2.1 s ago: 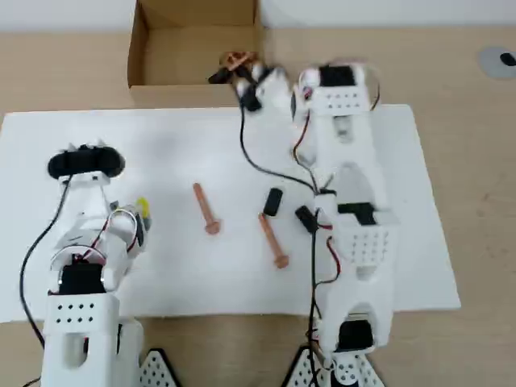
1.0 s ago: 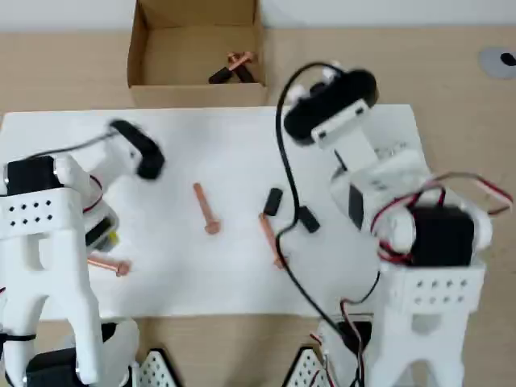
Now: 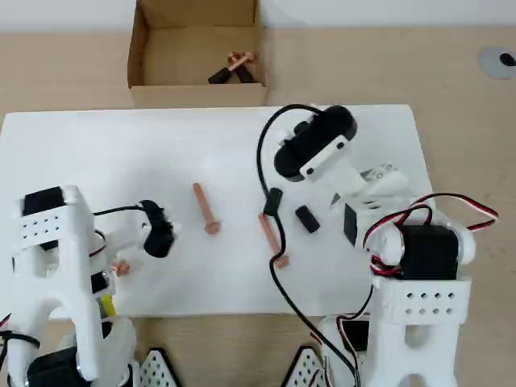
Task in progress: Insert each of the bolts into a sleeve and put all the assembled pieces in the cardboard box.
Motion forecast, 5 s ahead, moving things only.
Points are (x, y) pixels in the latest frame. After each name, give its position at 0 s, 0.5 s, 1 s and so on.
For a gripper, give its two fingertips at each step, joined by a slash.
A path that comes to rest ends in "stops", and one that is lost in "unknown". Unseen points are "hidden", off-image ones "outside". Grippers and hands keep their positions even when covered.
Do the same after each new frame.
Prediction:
copper bolt: (102, 262) (102, 262) (102, 262) (102, 262) (101, 264) (95, 273) (92, 278) stops
left gripper: (93, 270)/(106, 313) (82, 260)/(96, 294) (84, 254)/(98, 285) (96, 248)/(109, 273) (104, 242)/(119, 254) (85, 252)/(96, 272) (75, 261)/(87, 295) (70, 265)/(85, 303) (74, 270)/(92, 313) (81, 258)/(82, 287) (87, 248)/(72, 263)
right gripper: (345, 196)/(377, 177) (353, 202)/(385, 184) (356, 207)/(388, 189) (355, 211)/(387, 193) (355, 211)/(387, 194) (354, 211)/(386, 194) (353, 211)/(385, 194) (352, 211)/(384, 194) (352, 210)/(384, 193) (352, 205)/(382, 188) (351, 200)/(380, 184)

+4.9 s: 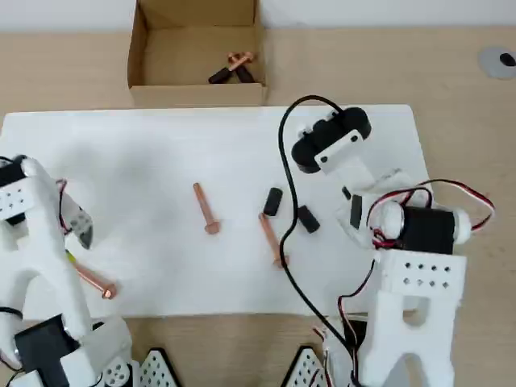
copper bolt: (92, 278) (91, 279) (91, 279) (83, 267) (71, 247) (67, 231) (90, 231) (91, 223) (97, 223) stops
left gripper: (86, 246)/(71, 260) (91, 258)/(76, 275) (95, 269)/(81, 291) (90, 262)/(77, 280) (77, 241)/(66, 253) (70, 225)/(63, 232) (82, 227)/(87, 241) (85, 218)/(93, 240) (91, 213)/(101, 252) (102, 211)/(74, 246) (99, 216)/(68, 250)
right gripper: (351, 200)/(380, 184) (351, 200)/(379, 183) (351, 199)/(379, 182) (351, 199)/(379, 182) (351, 199)/(379, 182) (351, 199)/(379, 182) (351, 199)/(379, 182) (366, 196)/(396, 181) stops

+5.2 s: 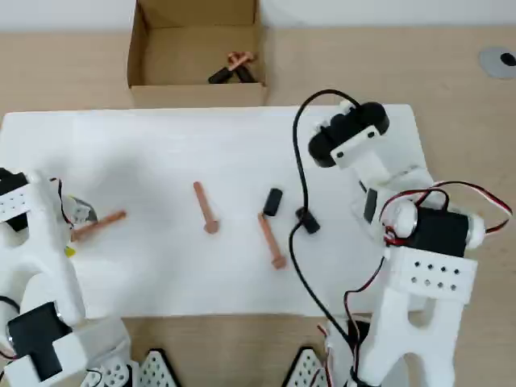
copper bolt: (98, 226) (99, 228) (99, 228) (99, 228) (99, 228) (99, 228) (100, 227) (102, 236) (59, 182) (61, 143) (87, 126)
left gripper: (95, 221)/(71, 255) (86, 213)/(68, 249) (82, 224)/(74, 261) (79, 218)/(76, 249) (89, 218)/(88, 248) (81, 223)/(82, 249) (80, 223)/(81, 238) (81, 231)/(81, 245) (44, 166)/(37, 177) (54, 123)/(54, 127) (78, 105)/(92, 102)
right gripper: (366, 194)/(396, 180) (366, 193)/(396, 179) (364, 195)/(394, 180) (364, 195)/(393, 181) (355, 199)/(384, 183) (352, 200)/(381, 184) (352, 200)/(381, 184) (352, 200)/(381, 184) (340, 187)/(361, 173) (273, 142)/(287, 131) (195, 121)/(209, 111)

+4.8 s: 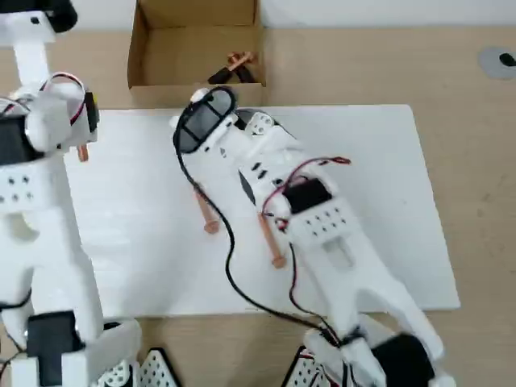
copper bolt: (81, 131) (97, 117) (95, 125) (125, 125) (164, 135) (167, 150) (164, 158) (164, 177) (164, 167) (171, 160) (177, 161)
black sleeve: hidden (164, 120) hidden (192, 169) (187, 181) (189, 182) (190, 182) (189, 182) (190, 182) (191, 184) (194, 183)
left gripper: (73, 109)/(85, 107) (85, 99)/(102, 94) (70, 111)/(87, 102) (101, 111)/(117, 102) (145, 118)/(162, 110) (148, 134)/(164, 127) (138, 143)/(157, 133) (137, 162)/(158, 155) (140, 152)/(160, 146) (150, 142)/(168, 137) (157, 147)/(175, 142)
right gripper: (221, 119)/(233, 109) (156, 126)/(172, 114) (178, 145)/(194, 133) (184, 173)/(199, 159) (178, 185)/(193, 171) (180, 185)/(195, 171) (180, 186)/(196, 172) (180, 189)/(197, 173) (180, 189)/(197, 173) (182, 190)/(199, 175) (186, 189)/(202, 173)

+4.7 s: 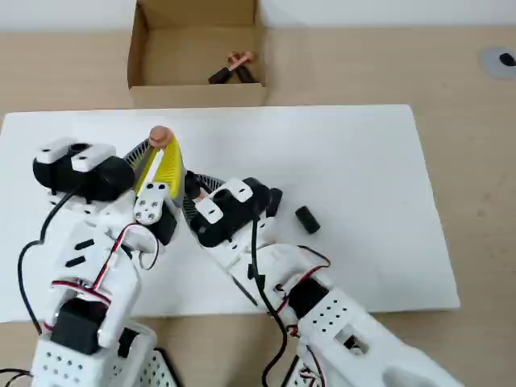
copper bolt: (175, 158) (179, 163) (191, 170) (201, 177) (201, 181) (216, 109) hidden hidden hidden hidden (228, 66)
black sleeve: (192, 185) (196, 181) (198, 182) (199, 186) (200, 190) hidden hidden hidden hidden hidden (232, 78)
left gripper: (154, 139)/(172, 135) (159, 152)/(177, 147) (176, 163)/(195, 162) (175, 163)/(196, 164) (134, 147)/(161, 142) (75, 162)/(97, 147) (73, 173)/(93, 157) (87, 180)/(107, 167) (100, 188)/(121, 176) (106, 194)/(128, 183) (109, 197)/(128, 189)
right gripper: (183, 191)/(199, 176) (188, 187)/(203, 172) (191, 187)/(207, 170) (192, 188)/(209, 170) (191, 188)/(210, 171) (206, 118)/(224, 104) (213, 90)/(231, 80) (218, 77)/(235, 70) (222, 64)/(239, 60) (222, 61)/(263, 49) (287, 24)/(389, 13)

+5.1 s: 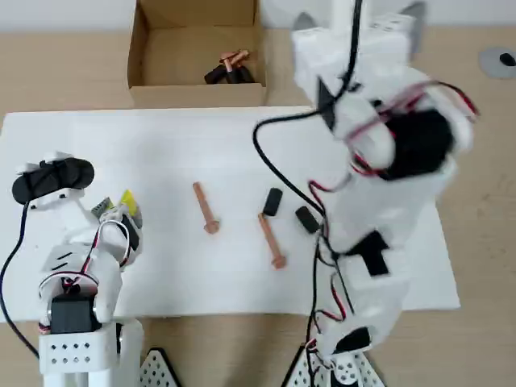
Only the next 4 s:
left gripper: (109, 198)/(128, 190) (115, 206)/(133, 201) (118, 189)/(140, 184) (113, 158)/(138, 154) (106, 163)/(131, 158) (99, 168)/(124, 162) (119, 173)/(143, 170) (137, 184)/(161, 184) (145, 188)/(169, 188)
right gripper: (303, 15)/(419, 4) (316, 139)/(405, 119) (364, 211)/(449, 204) (371, 211)/(455, 205) (357, 210)/(434, 200) (342, 209)/(412, 194) (334, 209)/(401, 192) (327, 203)/(393, 184) (305, 194)/(368, 173)

